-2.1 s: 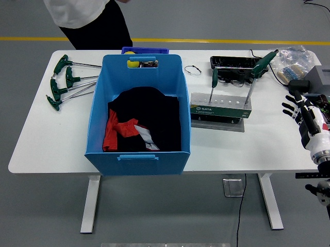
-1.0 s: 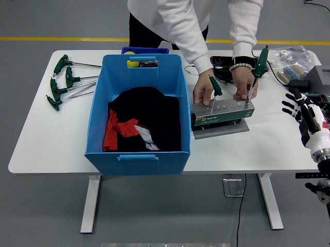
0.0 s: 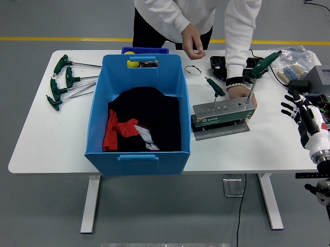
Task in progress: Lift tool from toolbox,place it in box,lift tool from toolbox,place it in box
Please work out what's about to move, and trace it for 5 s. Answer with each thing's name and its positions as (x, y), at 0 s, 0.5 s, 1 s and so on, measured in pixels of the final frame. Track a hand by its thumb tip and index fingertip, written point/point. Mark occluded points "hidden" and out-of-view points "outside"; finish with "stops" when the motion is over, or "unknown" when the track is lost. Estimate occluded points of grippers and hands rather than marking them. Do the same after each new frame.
right robot hand: (294, 91)/(288, 91) (298, 88)/(291, 89) (287, 79)/(292, 63) (267, 75)/(273, 41) (250, 76)/(244, 32) (251, 75)/(245, 44) (266, 79)/(258, 52) (262, 86)/(255, 61) (266, 87)/(261, 64) (272, 87)/(268, 64) (270, 87)/(268, 66)
human hand on the left: (201, 50)/(204, 55) (143, 39)/(138, 42) (124, 49)/(114, 49) stops
human hand on the right: (235, 104)/(250, 117) (234, 104)/(246, 114) (233, 103)/(247, 109) stops

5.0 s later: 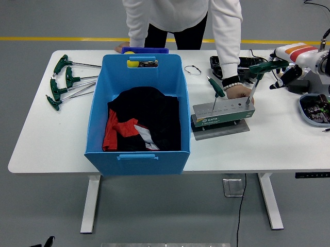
large green T-handle hex key: (261, 81) (261, 81) (261, 81) (260, 82) (259, 82) (258, 81) (258, 81) (255, 81) stops
right robot hand: (270, 87)/(268, 66) (269, 91)/(268, 74) (267, 91)/(269, 77) (261, 90)/(270, 78) (259, 88)/(270, 76) (256, 86)/(268, 75) (252, 84)/(264, 74) (246, 83)/(259, 73) (243, 83)/(257, 73) (243, 82)/(256, 72) (243, 80)/(257, 72)
left robot hand: (53, 237)/(54, 246) (53, 234)/(55, 246) (53, 232)/(55, 246) (53, 233)/(54, 246) (53, 231)/(55, 246) (54, 229)/(55, 245) stops

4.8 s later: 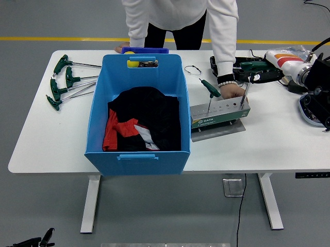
large green T-handle hex key: (253, 80) (254, 80) (254, 79) (253, 80) (254, 76) (253, 74) (254, 64) (255, 46) (236, 21) (188, 28) (142, 71)
right robot hand: (242, 80)/(256, 72) (244, 79)/(257, 72) (245, 76)/(257, 70) (244, 78)/(257, 72) (247, 74)/(259, 67) (247, 70)/(259, 64) (249, 59)/(261, 52) (250, 39)/(264, 32) (237, 12)/(249, 9) (184, 20)/(198, 12) (134, 65)/(147, 51)
left robot hand: (53, 228)/(55, 244) (54, 227)/(55, 243) (54, 227)/(55, 243) (54, 228)/(55, 244) (52, 233)/(54, 246) (49, 242)/(51, 246) (47, 245)/(49, 246) outside outside outside outside
human hand on the right: (227, 103)/(242, 107) (227, 103)/(242, 107) (227, 103)/(242, 107) (227, 103)/(242, 107) (227, 103)/(242, 107) (226, 103)/(241, 107) (225, 103)/(240, 108) (224, 103)/(239, 106) (222, 99)/(234, 101) (204, 102)/(214, 104) (192, 105)/(201, 110)

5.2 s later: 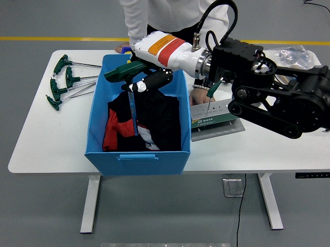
large green T-handle hex key: (129, 92) (134, 115) (131, 137) (125, 146) stops
right robot hand: (122, 87)/(133, 72) (127, 114)/(134, 96) (128, 116)/(131, 96) (152, 73)/(157, 46) (199, 37)/(204, 21) (240, 57)/(230, 61) (251, 83)/(232, 90) (243, 85)/(226, 99) (236, 84)/(219, 98) (231, 82)/(214, 97) (228, 79)/(212, 95)

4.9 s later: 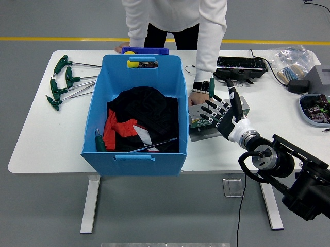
small green T-handle hex key: (210, 97) (208, 97) (208, 96) (205, 96) (204, 91) (203, 77) (189, 77) (156, 89) (129, 126) (110, 138) (118, 141)
right robot hand: (228, 80)/(212, 95) (225, 77)/(209, 93) (223, 73)/(207, 90) (216, 70)/(201, 87) (220, 63)/(202, 80) (227, 45)/(205, 61) (212, 41)/(188, 57) (174, 49)/(151, 68) (127, 108)/(121, 121) (104, 125)/(108, 124) (105, 127)/(107, 105)
human hand on the left: (125, 49)/(115, 50) (125, 49)/(115, 50) (125, 49)/(115, 50) (125, 49)/(115, 50) (125, 49)/(115, 50) (126, 44)/(116, 46) (127, 28)/(119, 34) outside outside outside outside
human hand on the right: (190, 107)/(200, 112) (190, 106)/(199, 111) (190, 105)/(199, 111) (189, 105)/(197, 110) (189, 97)/(197, 102) (189, 70)/(195, 75) outside (177, 16)/(174, 23) (73, 25)/(68, 29) outside outside

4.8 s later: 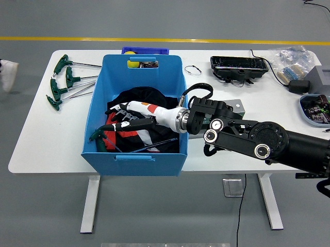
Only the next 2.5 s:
small green T-handle hex key: (107, 141) (136, 140) (141, 140) stops
right robot hand: (98, 129)/(105, 113) (115, 125)/(109, 93) (165, 106)/(156, 70) (234, 97)/(233, 64) (286, 94)/(294, 69) (315, 93)/(327, 74)

